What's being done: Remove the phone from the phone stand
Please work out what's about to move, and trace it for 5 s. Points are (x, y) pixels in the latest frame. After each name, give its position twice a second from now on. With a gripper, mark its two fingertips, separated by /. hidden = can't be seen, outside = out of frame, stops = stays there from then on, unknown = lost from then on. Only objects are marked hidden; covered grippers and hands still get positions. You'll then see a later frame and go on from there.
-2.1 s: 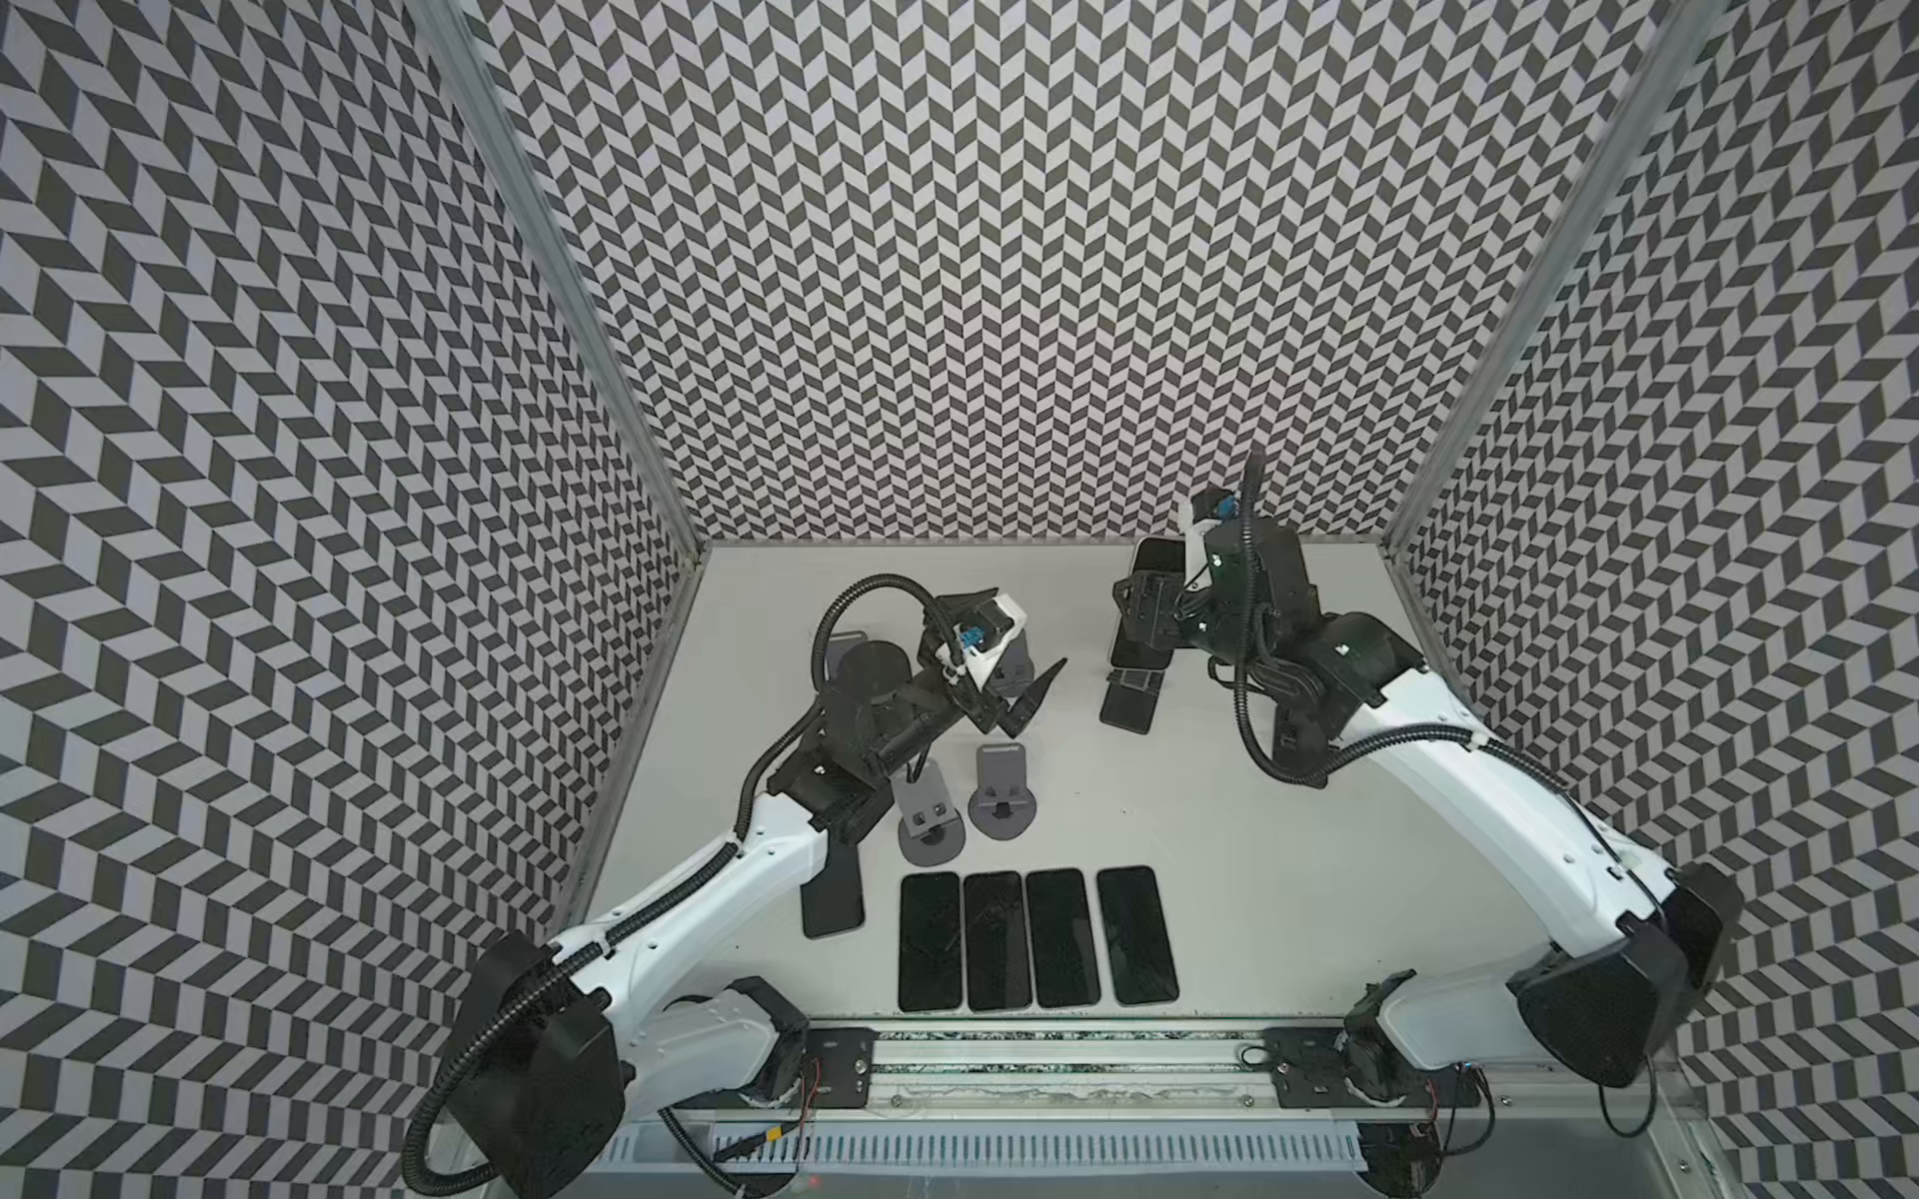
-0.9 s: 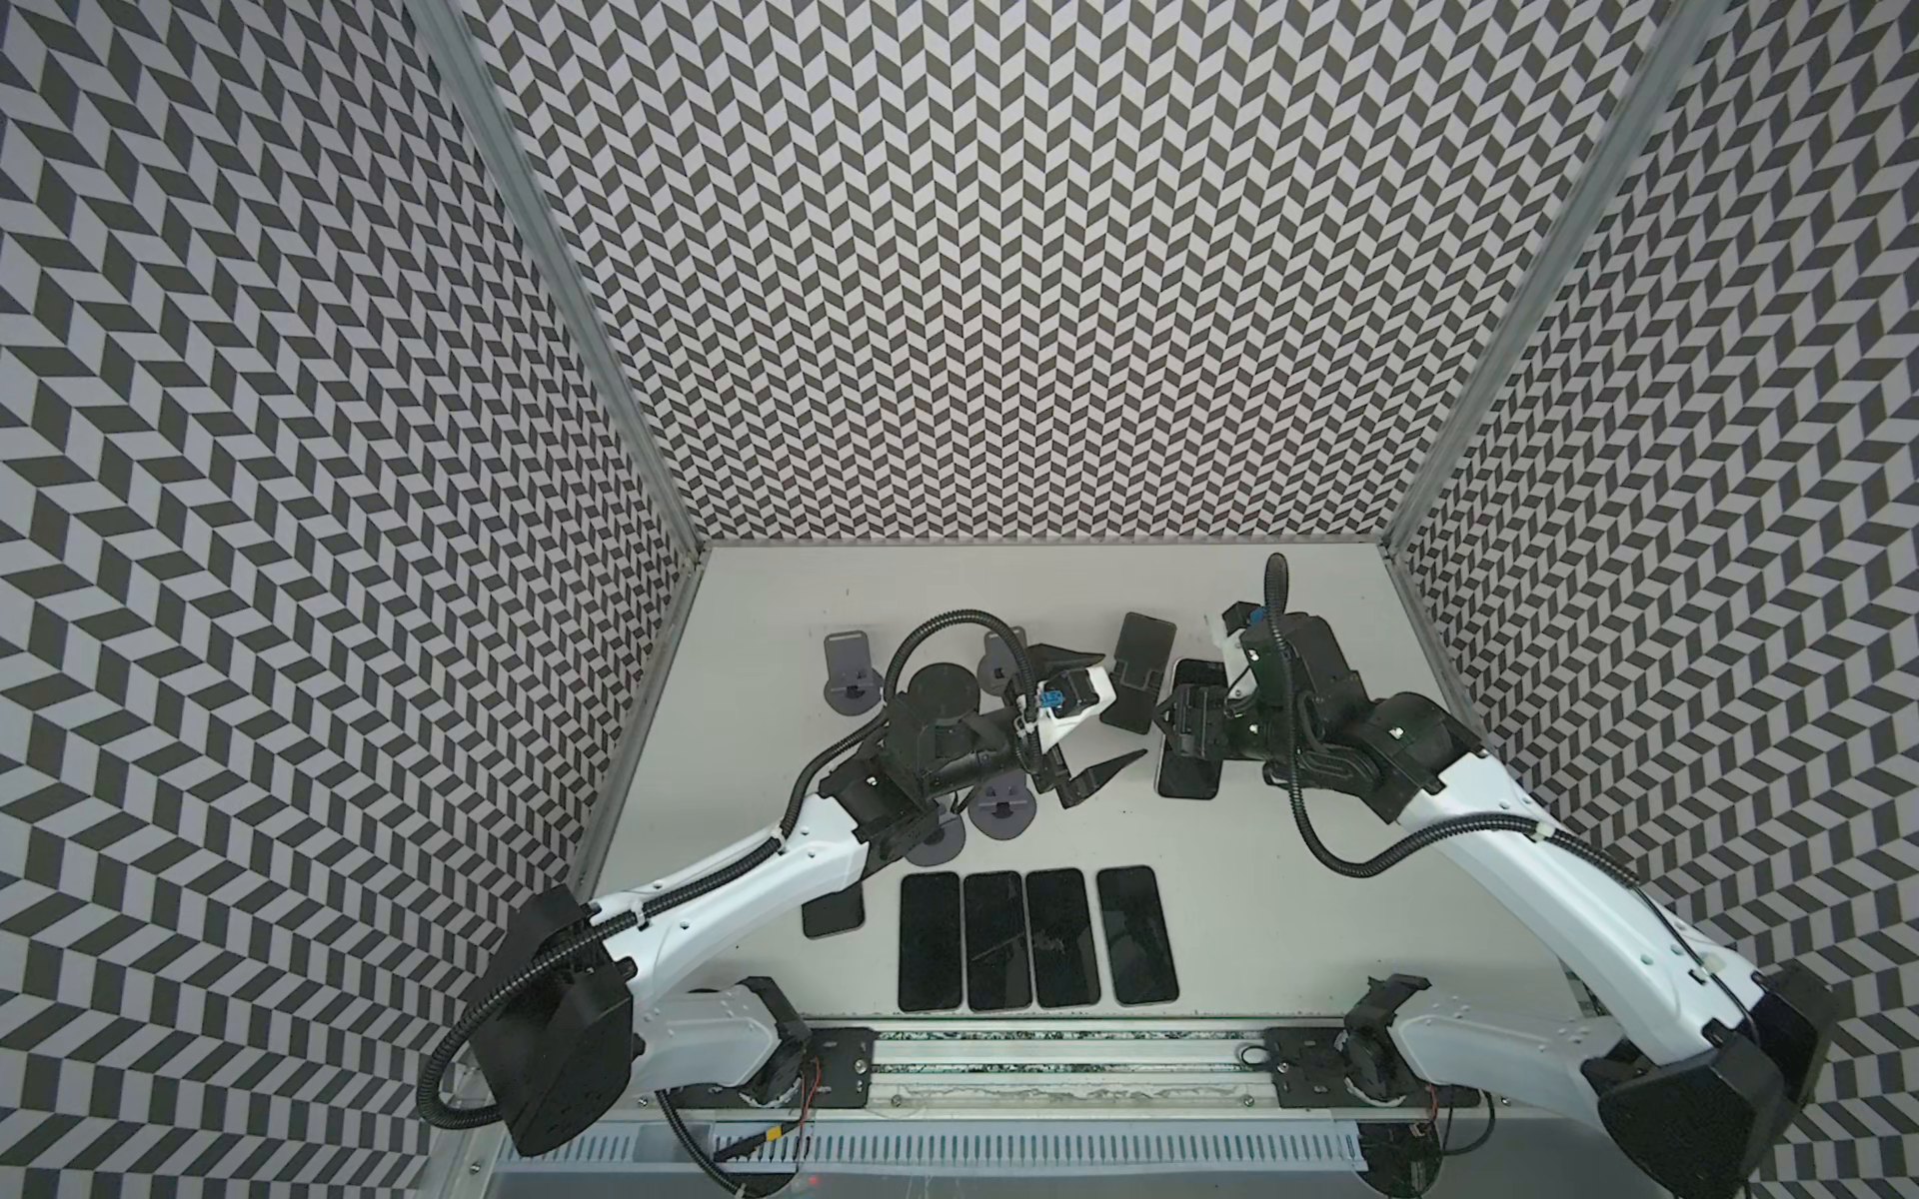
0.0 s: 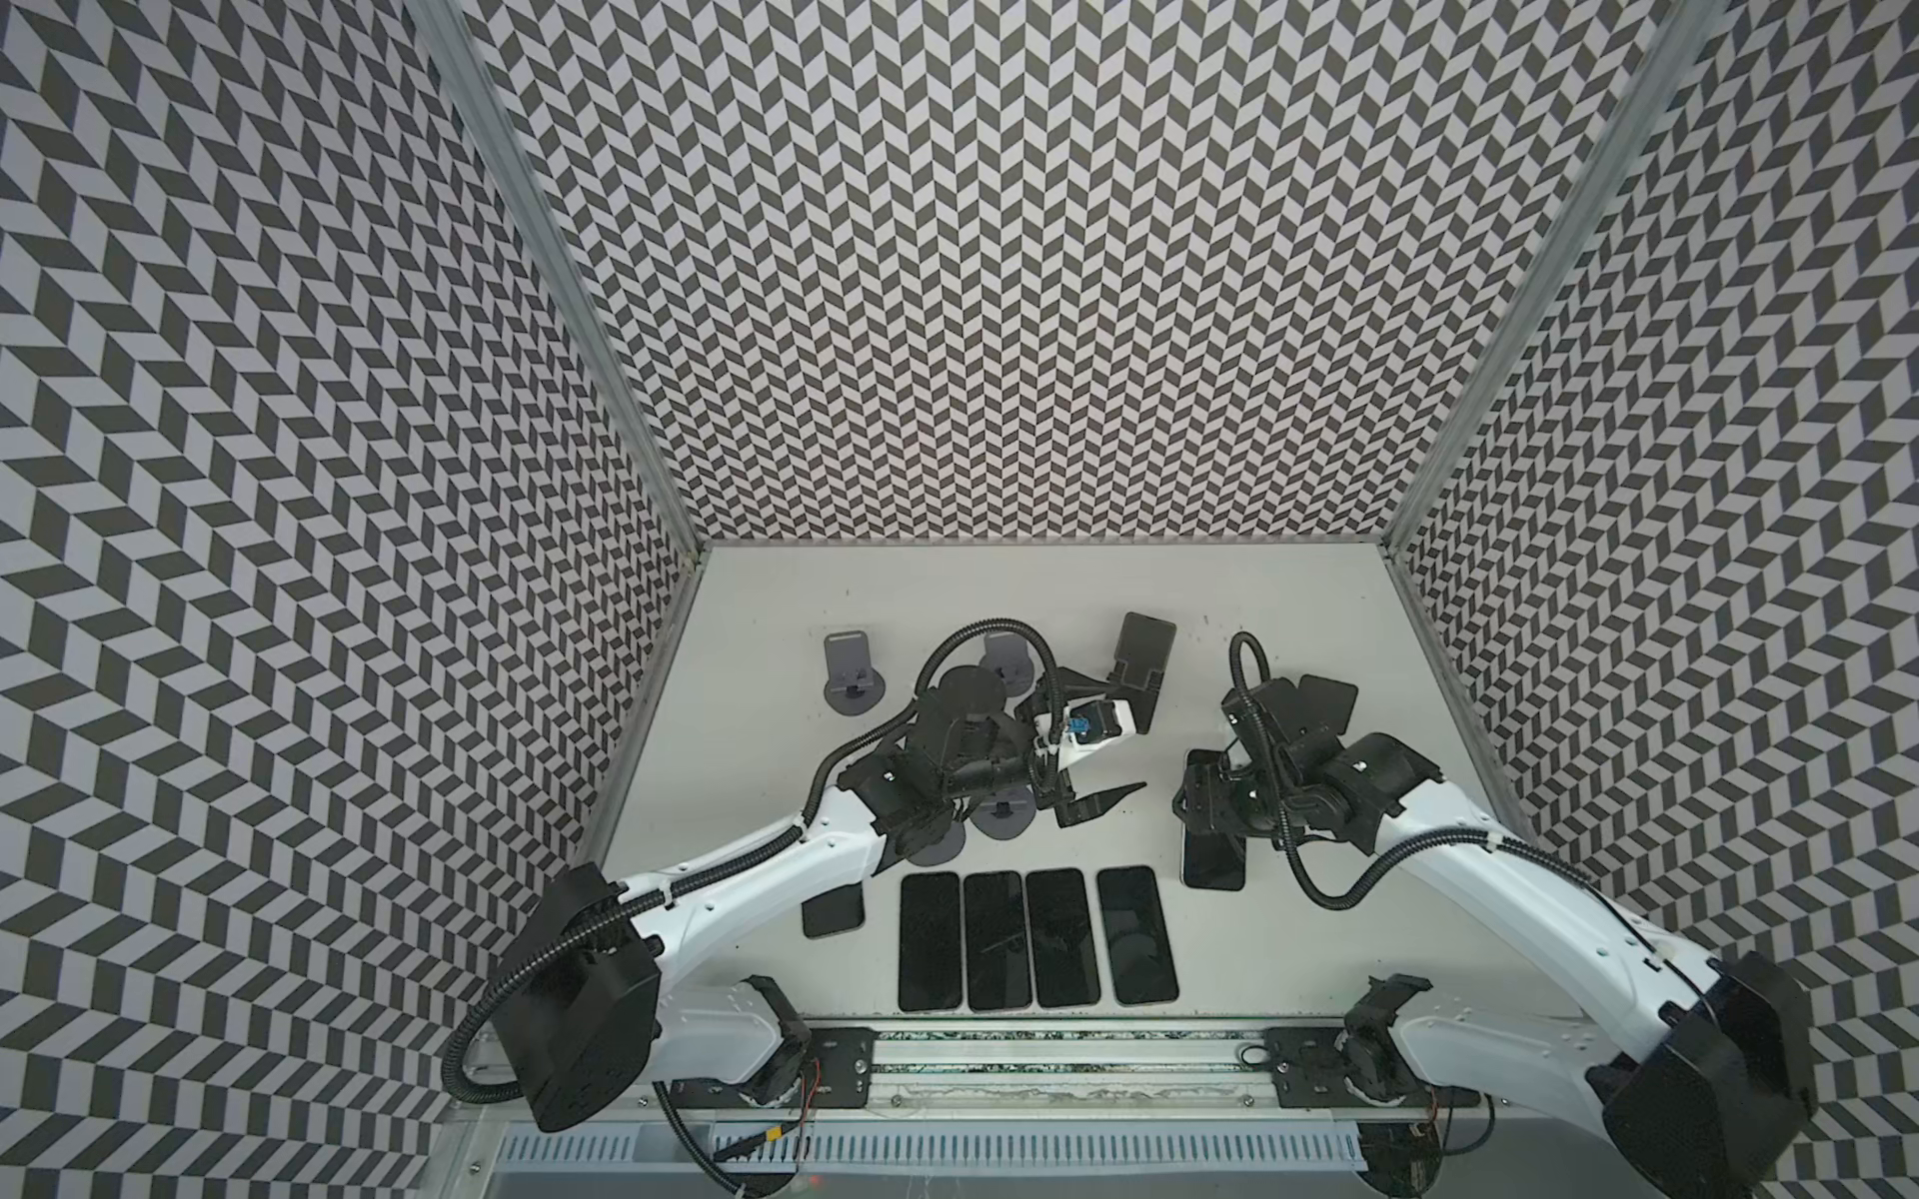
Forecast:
black phone: (1214, 818) (1208, 827) (1208, 838) (1208, 848) (1207, 855) (1203, 857) (1196, 849) (1181, 815) stops
left gripper: (1148, 782)/(1124, 686) (1136, 794)/(1109, 695) (1129, 798)/(1104, 699) (1123, 801)/(1098, 702) (1117, 803)/(1094, 704) (1113, 801)/(1092, 702) (1108, 800)/(1087, 701) (1103, 800)/(1083, 701) (1103, 803)/(1083, 704) stops
right gripper: (1178, 800)/(1247, 806) (1175, 809)/(1241, 809) (1174, 819)/(1241, 817) (1173, 828)/(1241, 825) (1171, 834)/(1240, 831) (1167, 836)/(1236, 833) (1160, 830)/(1227, 825) (1145, 800)/(1214, 797) stops

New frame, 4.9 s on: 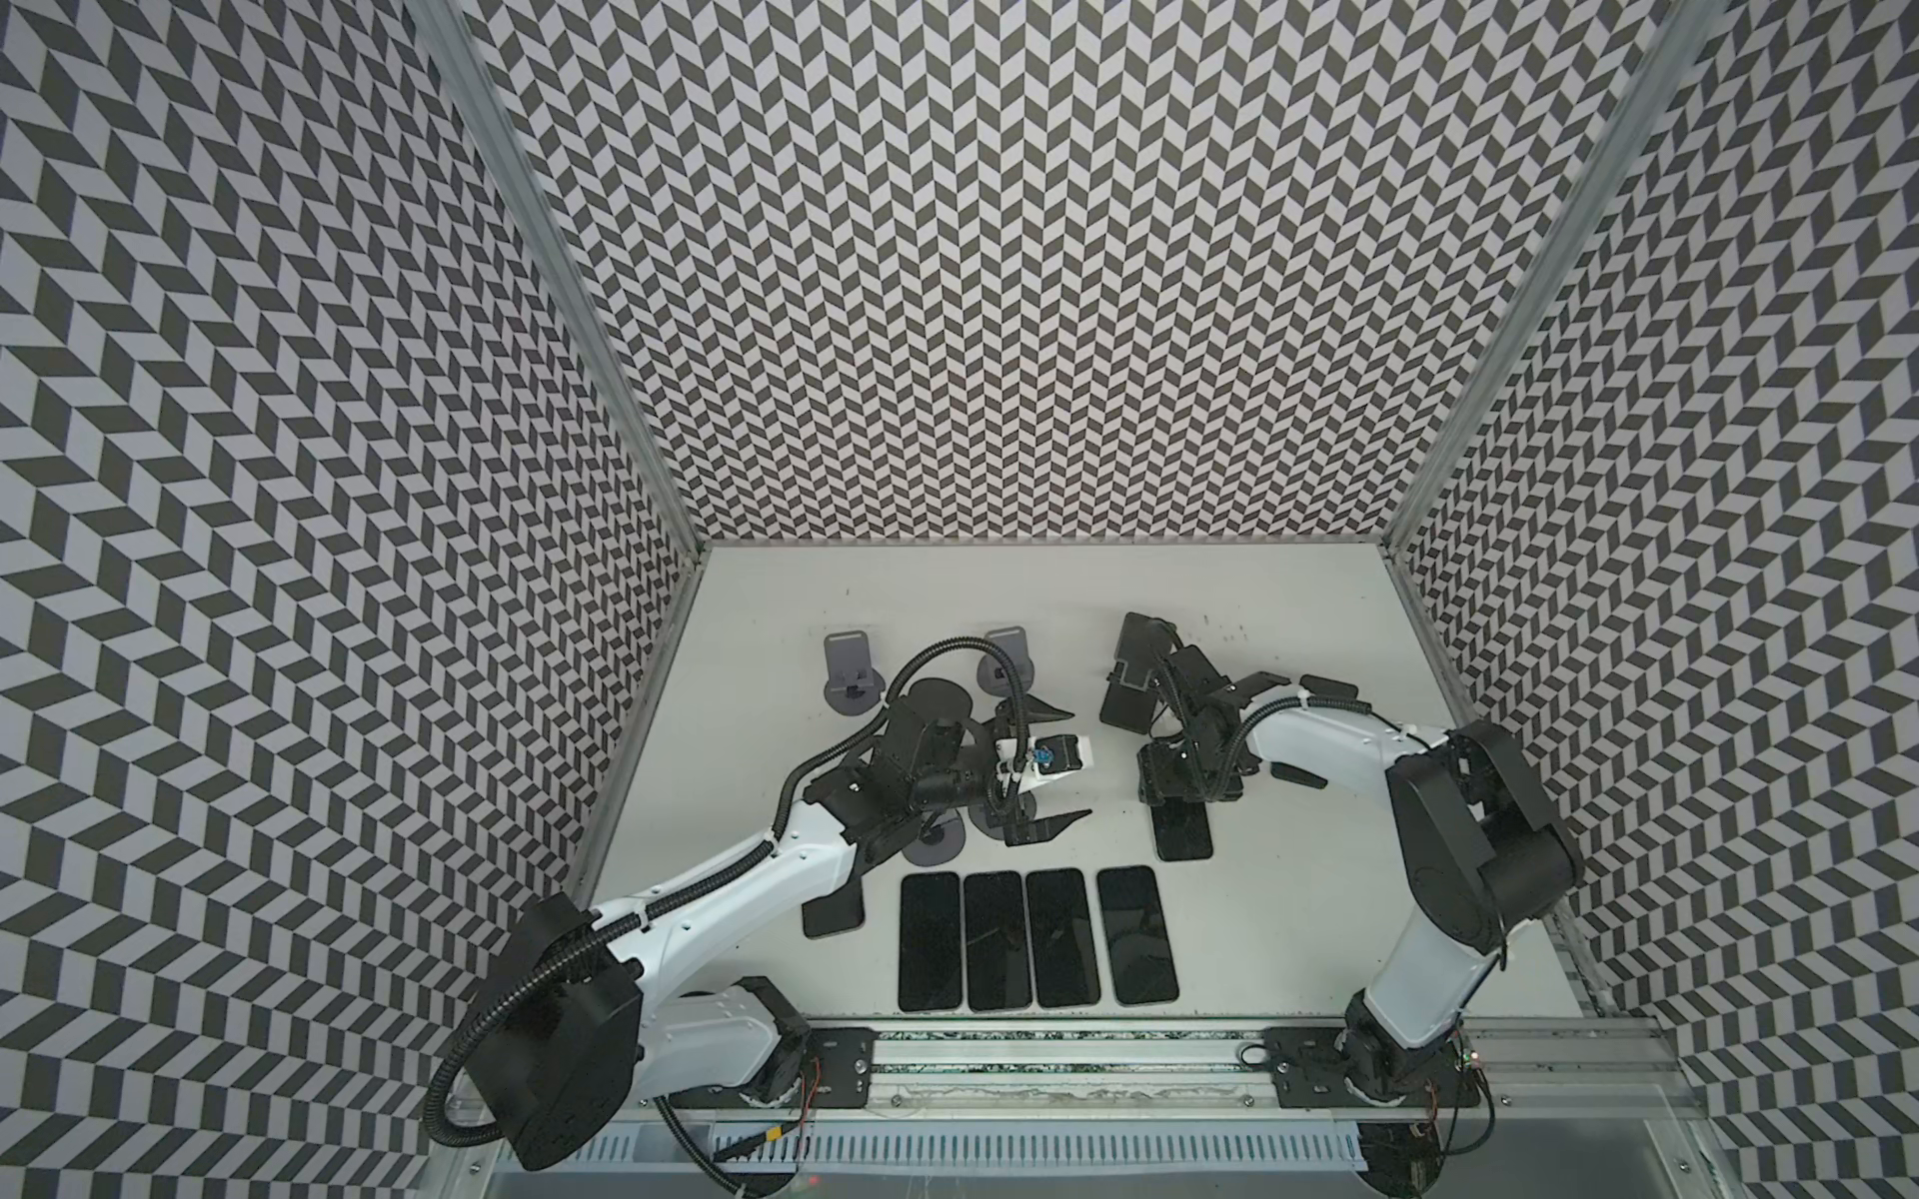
left gripper: (1091, 809)/(1076, 713) (1085, 812)/(1070, 716) (1079, 786)/(1050, 698) (1055, 756)/(1015, 681) (964, 714)/(915, 668) (873, 672)/(815, 655) (789, 656)/(723, 662) (762, 710)/(699, 728) (795, 713)/(729, 728) (829, 711)/(765, 711) (864, 701)/(801, 691)
right gripper: (1140, 791)/(1208, 785) (1140, 788)/(1205, 782) (1136, 788)/(1207, 782) (1137, 775)/(1210, 769) (1153, 708)/(1219, 702) (1169, 641)/(1228, 635) (1211, 599)/(1265, 597) (1262, 656)/(1316, 653) (1256, 683)/(1307, 674) (1246, 683)/(1301, 679) (1240, 680)/(1298, 673)

